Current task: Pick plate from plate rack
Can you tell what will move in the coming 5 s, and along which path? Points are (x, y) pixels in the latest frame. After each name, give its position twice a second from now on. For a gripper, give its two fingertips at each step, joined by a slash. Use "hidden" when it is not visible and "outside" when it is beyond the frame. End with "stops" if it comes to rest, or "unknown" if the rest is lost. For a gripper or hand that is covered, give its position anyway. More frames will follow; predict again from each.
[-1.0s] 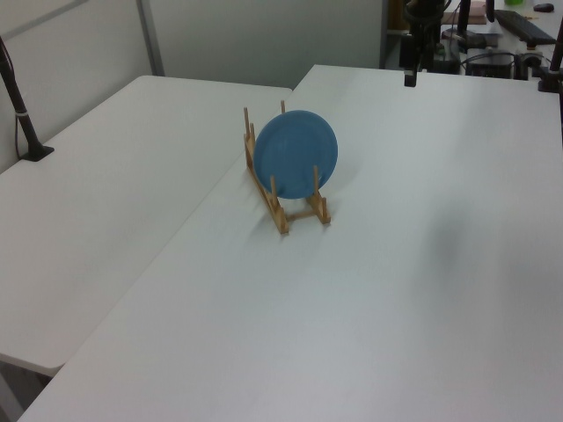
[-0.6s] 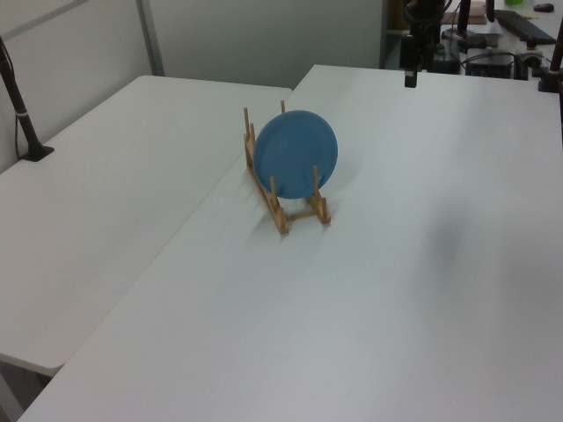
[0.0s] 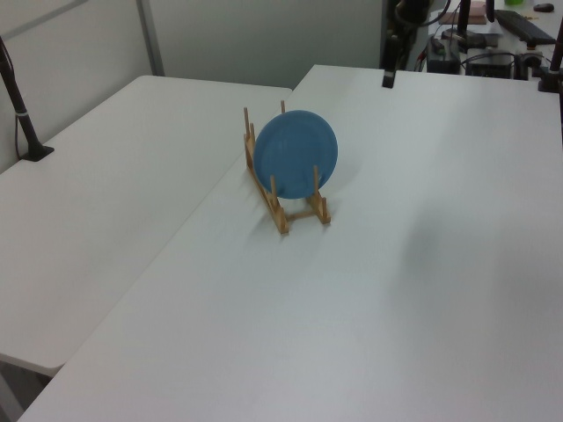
blue plate: (296, 155) (296, 155) (296, 155) (296, 154) (296, 153) (299, 120) (299, 121) (334, 155) (403, 183) (439, 207) (431, 218)
gripper: (404, 70)/(391, 86) (341, 80)/(332, 105) (324, 89)/(319, 108) (317, 111)/(315, 121) (316, 113)/(315, 115) (316, 82)/(315, 84) (322, 86)/(321, 87) (346, 123)/(345, 124) (395, 147)/(396, 148) (413, 180)/(414, 181) (403, 192)/(407, 194)

